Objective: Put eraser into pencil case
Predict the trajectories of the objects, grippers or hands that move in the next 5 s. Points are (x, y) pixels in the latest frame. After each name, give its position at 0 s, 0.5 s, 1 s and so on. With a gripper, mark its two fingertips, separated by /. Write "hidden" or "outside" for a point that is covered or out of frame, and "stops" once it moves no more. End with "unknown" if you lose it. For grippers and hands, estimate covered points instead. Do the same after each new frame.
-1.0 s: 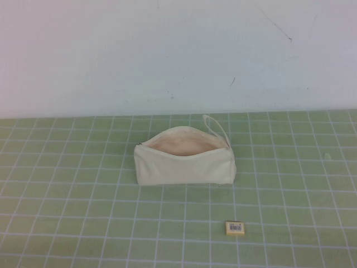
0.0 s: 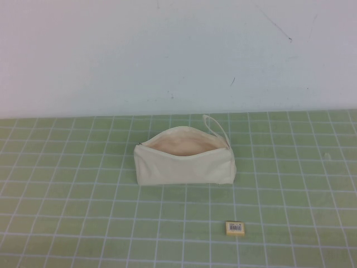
yellow eraser with barcode: (235, 228) (235, 228) (235, 228) (235, 228) (235, 228) (235, 228) (233, 223) (225, 208) (191, 155) hidden hidden
robot's right gripper: outside outside outside outside (311, 212)/(311, 212) (240, 247)/(237, 223) (239, 239)/(239, 219) (239, 234)/(239, 223) (189, 152)/(191, 140) (174, 150)/(184, 130) (209, 110)/(210, 109)

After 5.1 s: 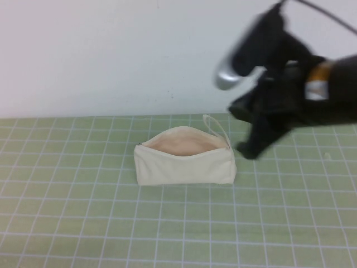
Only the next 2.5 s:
robot's right gripper: (234, 111)/(234, 111) outside outside outside outside outside

